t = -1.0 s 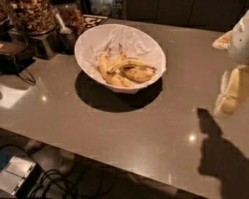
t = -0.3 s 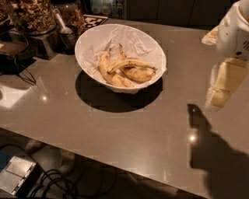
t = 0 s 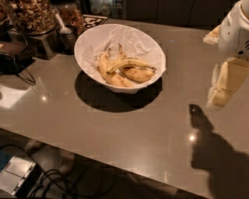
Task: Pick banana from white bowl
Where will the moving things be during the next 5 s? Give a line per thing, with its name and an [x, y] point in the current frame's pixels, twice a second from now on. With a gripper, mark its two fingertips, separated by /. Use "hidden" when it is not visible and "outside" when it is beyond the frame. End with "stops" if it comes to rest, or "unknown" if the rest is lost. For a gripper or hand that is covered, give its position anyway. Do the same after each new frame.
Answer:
robot gripper: [212, 108]/[205, 40] [198, 96]/[191, 30] [177, 79]/[167, 16] [170, 78]/[159, 17] [163, 77]/[151, 19] [151, 70]/[137, 18] [140, 64]/[128, 23] [131, 59]/[121, 30] [126, 60]/[118, 37] [127, 64]/[120, 48] [129, 65]/[122, 52]

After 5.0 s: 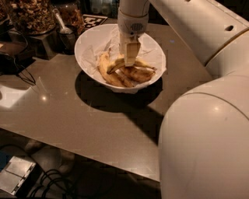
yellow banana with dark streaks: [130, 64] [130, 64] [130, 64] [130, 64] [130, 64] [130, 64] [130, 64] [130, 63] [131, 61] [132, 58] [132, 56]
robot gripper: [129, 65]/[122, 52] [130, 65]/[122, 50] [129, 65]/[121, 50] [129, 67]/[121, 52] [129, 69]/[122, 55] [127, 69]/[122, 57] [127, 68]/[123, 60] [127, 67]/[124, 59] [129, 64]/[126, 56] [131, 62]/[128, 53] [132, 60]/[129, 51]

